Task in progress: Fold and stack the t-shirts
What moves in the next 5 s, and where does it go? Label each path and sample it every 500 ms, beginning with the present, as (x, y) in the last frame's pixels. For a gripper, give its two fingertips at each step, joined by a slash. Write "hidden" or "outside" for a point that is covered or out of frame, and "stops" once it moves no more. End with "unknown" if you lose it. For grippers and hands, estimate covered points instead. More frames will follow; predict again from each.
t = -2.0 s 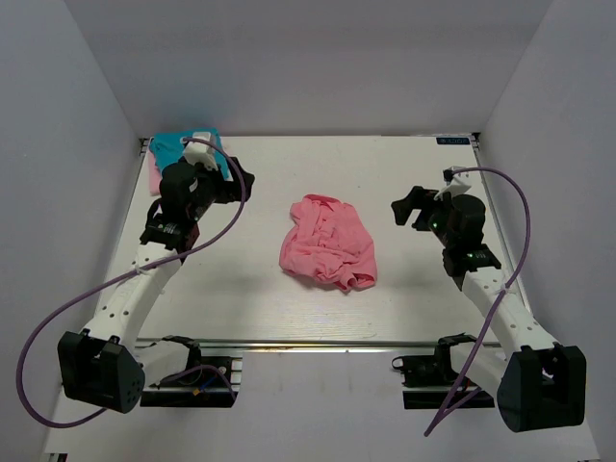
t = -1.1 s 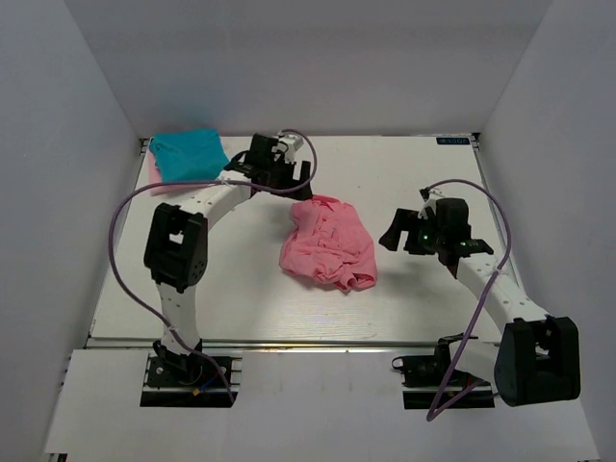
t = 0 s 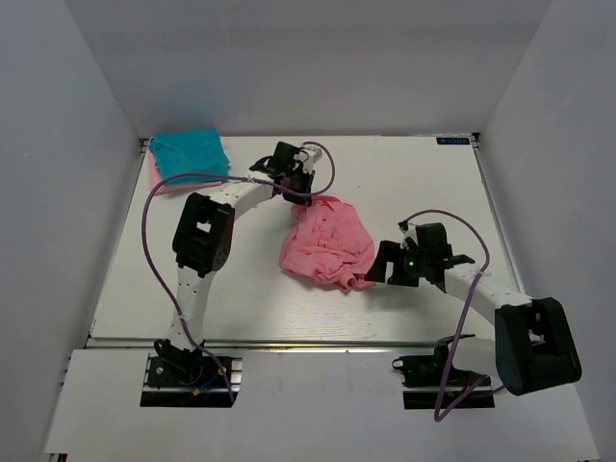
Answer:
pink t-shirt: (328, 244) (329, 244) (335, 228) (343, 191) (338, 192) (343, 187) (349, 231) (337, 232) stops
robot's left gripper: (311, 203)/(311, 203) (310, 203)/(310, 203) (302, 170)/(302, 170) (263, 135)/(263, 135) (199, 141)/(199, 141) (168, 141)/(168, 141) (220, 142)/(220, 142) (249, 179)/(250, 179) (236, 170)/(263, 170) (238, 169)/(268, 175) (309, 261)/(327, 283)
robot's right gripper: (365, 277)/(387, 281) (370, 274)/(370, 274) (385, 226)/(385, 226) (428, 175)/(428, 175) (494, 163)/(494, 163) (550, 161)/(550, 161) (497, 167)/(497, 167) (449, 200)/(449, 200) (437, 186)/(465, 193) (427, 200)/(457, 207) (408, 225)/(436, 231)

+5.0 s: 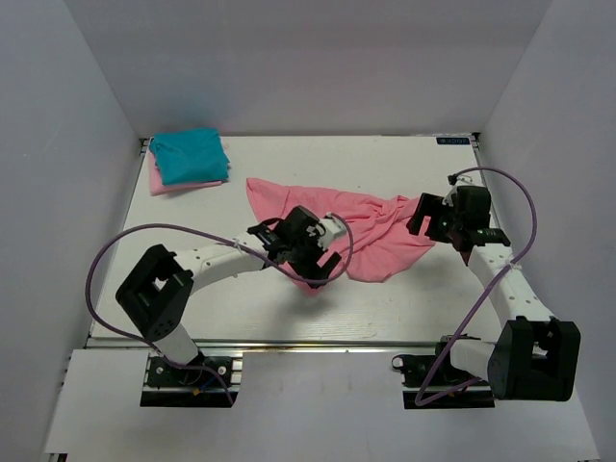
pink t-shirt: (340, 232) (340, 232) (340, 232) (346, 226) (351, 223) (350, 223) (340, 225) (339, 225) (339, 225) (341, 220) (342, 173)
robot's left gripper: (307, 259)/(326, 280) (309, 278)/(325, 298) (316, 287)/(316, 287) (314, 237)/(314, 237) (294, 209)/(294, 209) (245, 182)/(245, 182) (228, 192)/(228, 192) (228, 199)/(228, 199) (230, 196)/(230, 196) (228, 191)/(228, 191) (201, 142)/(201, 142)
robot's right gripper: (409, 224)/(437, 230) (406, 229)/(433, 236) (405, 232)/(433, 239) (379, 247)/(404, 248) (355, 273)/(381, 269) (368, 241)/(397, 241) (400, 206)/(429, 213) (404, 186)/(428, 195) (408, 191)/(417, 194) (413, 183)/(413, 183) (467, 121)/(467, 121)

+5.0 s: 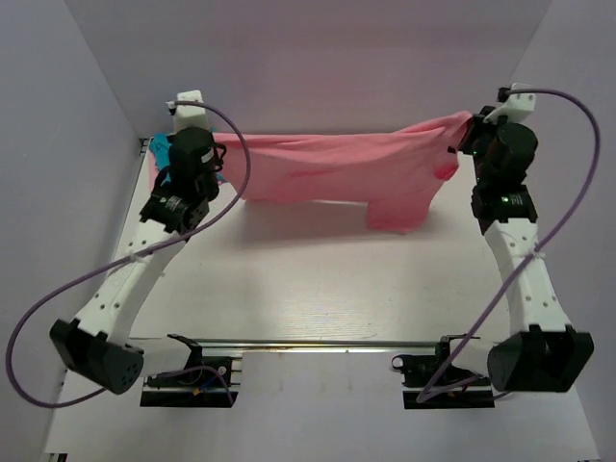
pink t-shirt: (342, 170) (328, 176) (360, 207) (343, 246) (342, 243) (344, 227) stops
robot's left gripper: (197, 138)/(197, 138) (149, 114)/(149, 114) (133, 141)/(133, 141) (214, 157)/(214, 157) (232, 180)/(232, 180) (231, 167)/(247, 163) (226, 159)/(253, 153) (224, 206)/(253, 200) (230, 277)/(259, 270) (242, 272)/(255, 268) (253, 268)/(253, 268)
robot's right gripper: (472, 119)/(472, 119) (530, 119)/(530, 119) (577, 146)/(577, 146) (484, 165)/(484, 165) (445, 183)/(445, 183) (435, 163)/(451, 167) (434, 161)/(462, 169) (430, 215)/(457, 231) (421, 267)/(446, 286) (419, 278)/(443, 298) (417, 281)/(441, 301)

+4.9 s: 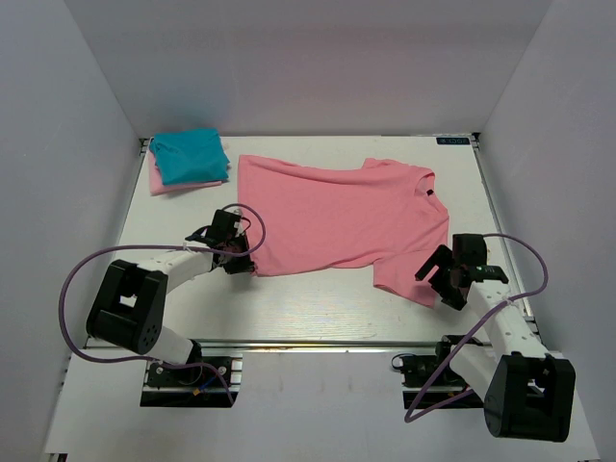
pink t-shirt: (345, 222) (345, 222) (344, 219) (342, 204) (345, 182) (361, 168) (368, 189) (355, 227) (347, 243) (340, 242) (337, 232)
robot's left gripper: (253, 268)/(253, 268) (254, 267)/(254, 267) (253, 264)/(253, 264) (243, 188)/(243, 188) (216, 117)/(216, 117) (194, 94)/(194, 94) (139, 97)/(139, 97) (162, 121)/(162, 121) (227, 171)/(227, 171) (242, 170)/(242, 170) (245, 165)/(245, 165)
robot's right gripper: (419, 279)/(443, 299) (413, 279)/(432, 296) (416, 284)/(416, 284) (443, 203)/(443, 203) (493, 131)/(493, 131) (558, 105)/(558, 105) outside outside (484, 151)/(484, 151) (443, 159)/(443, 159) (434, 156)/(434, 156)

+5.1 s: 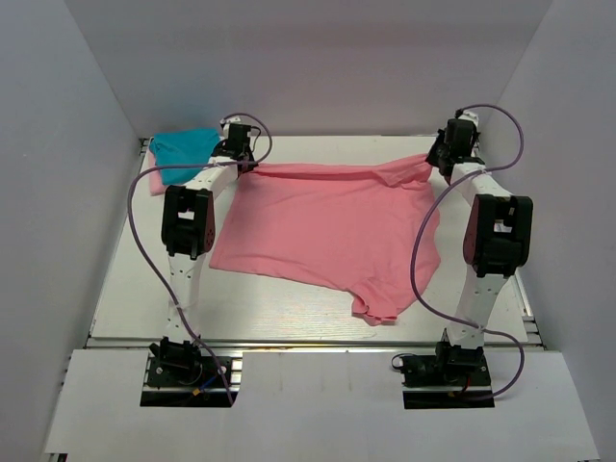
pink t-shirt: (336, 230) (335, 234) (334, 239) (334, 243) (334, 244) (334, 244) (334, 241) (335, 233) (339, 217) stops
robot's left gripper: (246, 166)/(246, 166) (244, 164)/(244, 164) (239, 166)/(239, 166) (234, 179)/(234, 179) (232, 201)/(233, 201) (210, 197)/(239, 193) (239, 177)/(265, 174) (247, 186)/(272, 183) (250, 173)/(274, 167) (224, 183)/(253, 177) (213, 250)/(241, 242)
robot's right gripper: (434, 156)/(434, 156) (433, 174)/(433, 174) (436, 195)/(436, 195) (433, 216)/(433, 216) (423, 236)/(429, 240) (419, 227)/(446, 241) (403, 201)/(426, 213) (396, 192)/(418, 205) (398, 171)/(420, 181) (388, 191)/(416, 190) (391, 264)/(420, 267)

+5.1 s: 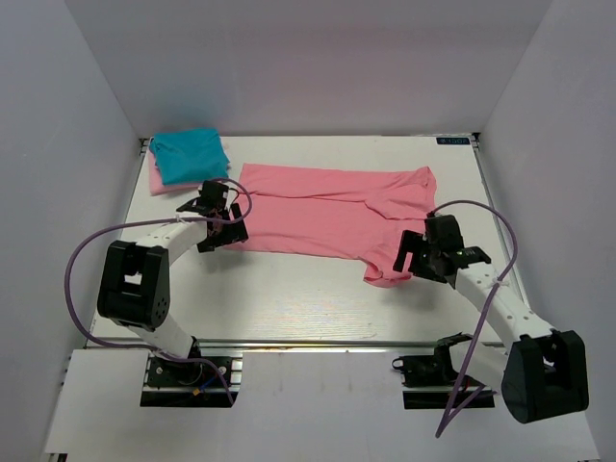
pink t-shirt: (339, 217) (339, 217) (340, 216) (341, 213) (342, 201) (343, 196) stops
robot's left gripper: (214, 248)/(241, 240) (222, 248)/(236, 244) (233, 244)/(233, 244) (238, 219)/(238, 219) (239, 186)/(239, 186) (240, 171)/(240, 171) (246, 172)/(246, 172) (234, 175)/(258, 166) (240, 157)/(266, 152) (230, 195)/(257, 191) (224, 199)/(252, 194)
robot's right gripper: (395, 267)/(424, 274) (393, 271)/(414, 280) (401, 276)/(401, 276) (402, 247)/(402, 247) (419, 206)/(419, 206) (421, 189)/(421, 189) (411, 181)/(411, 181) (401, 170)/(420, 169) (387, 182)/(406, 182) (378, 198)/(398, 201) (364, 188)/(382, 193)

